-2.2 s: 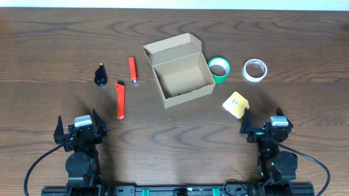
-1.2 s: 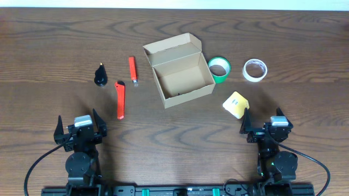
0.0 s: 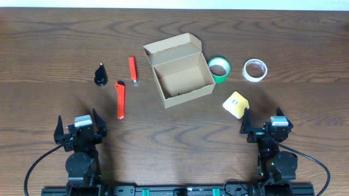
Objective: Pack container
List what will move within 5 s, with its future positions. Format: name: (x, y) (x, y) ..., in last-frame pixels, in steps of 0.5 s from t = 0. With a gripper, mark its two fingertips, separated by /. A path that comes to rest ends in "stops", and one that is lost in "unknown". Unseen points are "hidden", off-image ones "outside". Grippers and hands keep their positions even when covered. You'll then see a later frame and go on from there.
green tape roll: (219, 70) (219, 70) (219, 70) (219, 70) (219, 70) (219, 70) (219, 70) (219, 70) (219, 70) (220, 64) (214, 40)
robot's left gripper: (61, 117)/(92, 110) (62, 116)/(93, 110) (76, 113)/(105, 109) (77, 113)/(106, 108) (60, 83)/(92, 79) (62, 87)/(92, 83) (62, 92)/(92, 88) stops
robot's right gripper: (247, 109)/(277, 108) (247, 109)/(277, 108) (241, 110)/(268, 111) (244, 98)/(272, 99) (248, 75)/(277, 76) (239, 59)/(264, 63) (227, 60)/(250, 63) (221, 67)/(243, 66) (221, 74)/(234, 74) (227, 73)/(228, 73) (232, 33)/(233, 33)

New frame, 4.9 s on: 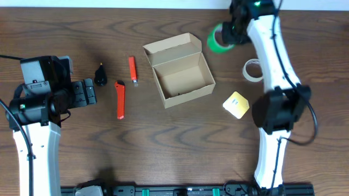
green tape roll: (221, 38) (187, 46) (172, 66) (169, 76) stops
robot's right gripper: (232, 39)/(233, 40) (196, 45)/(197, 45) (181, 67)/(181, 66) (179, 75)/(180, 75) (176, 75)/(181, 73) (176, 71)/(182, 68) (219, 36)/(233, 34) (261, 65)/(277, 69) (256, 73)/(272, 78) (259, 76)/(272, 80) (263, 80)/(263, 80)

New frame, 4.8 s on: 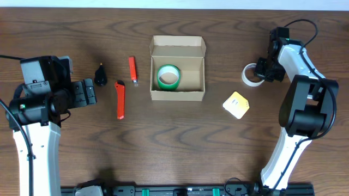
white tape roll: (253, 75) (246, 71) (206, 46) (182, 61) (169, 73) (170, 76) stops
robot's right gripper: (264, 79)/(264, 79) (256, 72)/(256, 72) (209, 44)/(209, 44) (179, 58)/(179, 58) (179, 69)/(179, 69) (177, 76)/(185, 74) (177, 47)/(189, 43) (192, 54)/(207, 48) (242, 83)/(265, 81) (232, 112)/(254, 104) (231, 109)/(251, 97)

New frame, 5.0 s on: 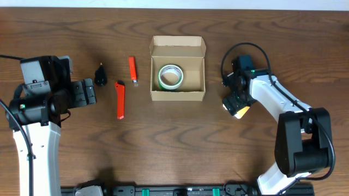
yellow notepad: (236, 105) (236, 105) (236, 105) (238, 105) (241, 104) (241, 98) (236, 87) (231, 75) (224, 61) (204, 60) hidden
robot's right gripper: (231, 109)/(251, 97) (230, 109)/(249, 97) (228, 108)/(245, 95) (228, 112)/(244, 98) (233, 109)/(250, 95) (235, 109)/(250, 98) (241, 97)/(241, 97) (230, 70)/(230, 70) (223, 61)/(223, 61) (200, 54)/(200, 54) (179, 56)/(179, 56)

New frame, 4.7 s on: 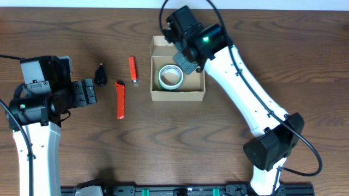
yellow notepad: (194, 63) hidden hidden hidden hidden hidden hidden hidden (188, 79) stops
robot's right gripper: (189, 57)/(189, 57) (180, 56)/(180, 56) (175, 64)/(175, 64) (168, 69)/(168, 69) (169, 69)/(169, 69) (174, 65)/(174, 65) (174, 70)/(175, 70) (168, 77)/(174, 68) (167, 70)/(172, 63) (154, 66)/(156, 65) (210, 35)/(212, 35)

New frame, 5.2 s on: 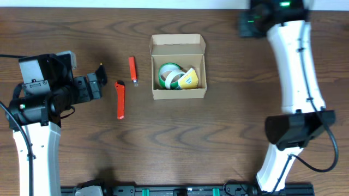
small red stapler: (133, 70) (133, 70) (133, 70) (133, 70) (133, 70) (133, 70) (133, 70) (129, 64) (123, 49) (147, 43) (182, 52)
robot's left gripper: (71, 86)/(100, 81) (86, 83)/(102, 78) (106, 64)/(123, 64) (123, 65)/(139, 66) (126, 71)/(138, 71) (127, 71)/(138, 71) (129, 72)/(137, 72) (131, 76)/(134, 76) (121, 51)/(124, 51) (136, 41)/(139, 41) (184, 59)/(188, 59)
robot's right gripper: (252, 29)/(254, 29) (280, 32)/(283, 32) (279, 32)/(282, 32) (276, 33)/(279, 33) stops

